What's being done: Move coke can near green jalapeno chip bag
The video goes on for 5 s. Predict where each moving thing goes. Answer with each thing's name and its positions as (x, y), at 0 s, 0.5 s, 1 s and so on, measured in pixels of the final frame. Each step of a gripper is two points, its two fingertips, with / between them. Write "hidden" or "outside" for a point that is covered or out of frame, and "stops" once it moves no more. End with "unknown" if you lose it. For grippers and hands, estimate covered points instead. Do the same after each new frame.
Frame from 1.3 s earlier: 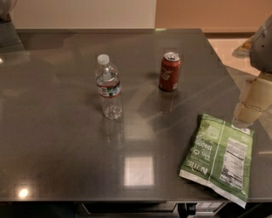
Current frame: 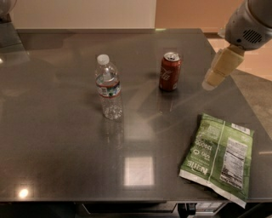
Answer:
red coke can: (170, 72) (170, 72) (170, 72) (170, 72) (170, 72) (170, 72) (170, 73) (169, 75) (169, 82) (172, 91) (175, 100)
robot gripper with beige fingers: (207, 87)/(220, 34) (200, 75)/(217, 29) (191, 69)/(210, 30) (179, 73)/(196, 38) (168, 77)/(184, 44) (164, 78)/(179, 48) (163, 77)/(174, 53) (163, 76)/(170, 59) (163, 81)/(168, 65) (167, 91)/(172, 73) (170, 101)/(175, 82)

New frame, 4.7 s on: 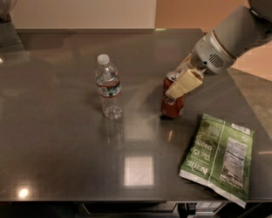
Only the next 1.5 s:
red coke can: (173, 95) (176, 102) (178, 105) (181, 106)
robot gripper with beige fingers: (169, 95)/(173, 76) (171, 103)/(175, 83) (173, 107)/(177, 86) (175, 109)/(179, 87)

